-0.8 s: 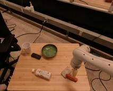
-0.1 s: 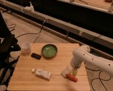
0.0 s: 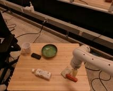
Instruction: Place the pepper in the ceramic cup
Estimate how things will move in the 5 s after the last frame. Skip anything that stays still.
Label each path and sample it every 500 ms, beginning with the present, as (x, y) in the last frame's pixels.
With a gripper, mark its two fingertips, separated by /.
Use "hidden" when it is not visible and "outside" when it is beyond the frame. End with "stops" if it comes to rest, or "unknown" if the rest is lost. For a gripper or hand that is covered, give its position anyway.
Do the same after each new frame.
red pepper: (72, 78) (72, 78) (72, 78) (72, 78) (72, 78) (72, 78) (72, 78) (72, 78) (71, 78) (66, 72) (60, 64)
robot's right gripper: (73, 77)/(71, 65) (73, 77)/(71, 65) (73, 77)/(71, 65) (73, 76)/(71, 65) (70, 76)/(67, 64) (70, 77)/(67, 66) (72, 81)/(71, 69) (73, 83)/(73, 74) (72, 79)/(72, 77) (68, 73)/(68, 72) (58, 61)/(58, 60)

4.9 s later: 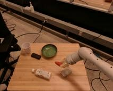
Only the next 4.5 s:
red pepper: (61, 64) (56, 60) (50, 56) (38, 51) (26, 46) (22, 44) (19, 44) (17, 40) (19, 38) (21, 39)
robot's right gripper: (61, 64)/(61, 63) (50, 56)/(50, 55) (50, 56)/(50, 55) (40, 52)/(40, 51) (25, 45)/(25, 44) (25, 45)/(25, 44) (22, 45)/(22, 44) (20, 40)/(20, 39) (22, 38)/(22, 38) (22, 42)/(26, 37)

